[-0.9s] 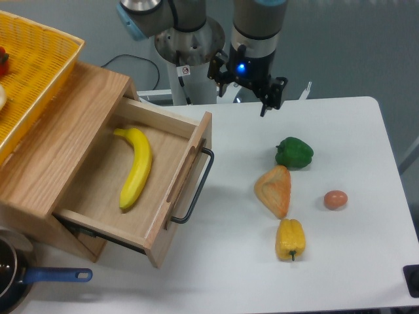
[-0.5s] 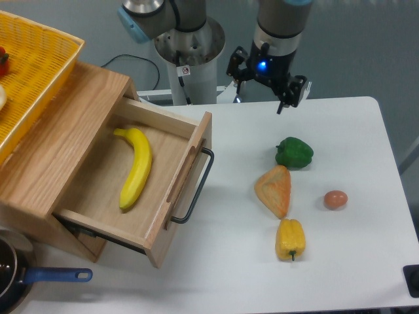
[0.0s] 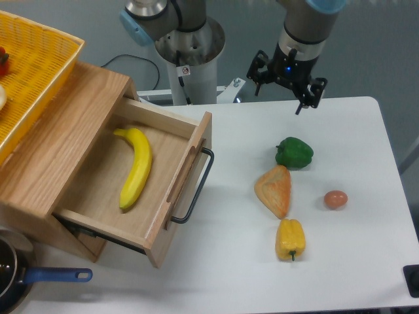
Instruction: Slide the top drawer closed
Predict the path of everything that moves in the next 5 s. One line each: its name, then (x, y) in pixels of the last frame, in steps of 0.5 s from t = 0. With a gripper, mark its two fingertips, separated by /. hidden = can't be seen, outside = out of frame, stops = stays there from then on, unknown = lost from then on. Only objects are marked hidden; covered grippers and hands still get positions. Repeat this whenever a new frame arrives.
wooden drawer with black handle: (136, 179) (136, 179) (136, 179) (136, 179) (136, 179) (136, 179) (136, 179) (132, 178) (125, 175) (117, 172) (109, 169)
yellow banana: (136, 167) (136, 167) (136, 167) (136, 167) (136, 167) (136, 167) (136, 167) (133, 166) (127, 164) (120, 162) (113, 159)
gripper: (296, 110)/(259, 92) (311, 120)/(273, 104) (314, 147)/(274, 139) (296, 167)/(255, 160) (274, 184)/(233, 175) (266, 185)/(226, 176) (263, 184)/(222, 175) (258, 185)/(217, 175) (248, 184)/(208, 175) (238, 176)/(198, 166) (229, 176)/(188, 166)

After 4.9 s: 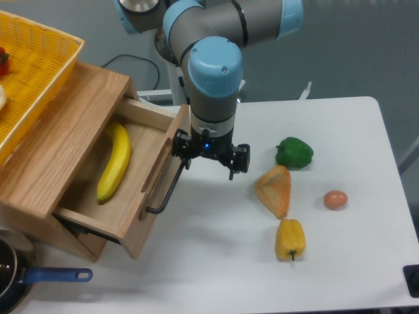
wooden drawer with black handle: (111, 170) (102, 166) (91, 162) (82, 159) (74, 156) (66, 153) (59, 150) (54, 148) stops
yellow banana: (115, 160) (105, 156) (96, 153) (88, 149) hidden hidden hidden hidden hidden hidden hidden
gripper: (230, 176)/(190, 166) (220, 176)/(179, 167) (208, 175)/(169, 165) (197, 174)/(158, 163) (187, 174)/(148, 162) (177, 172)/(138, 160) (172, 171)/(133, 159) (166, 169)/(127, 157) (166, 168)/(127, 156) (208, 168)/(170, 155) (261, 159)/(224, 143)

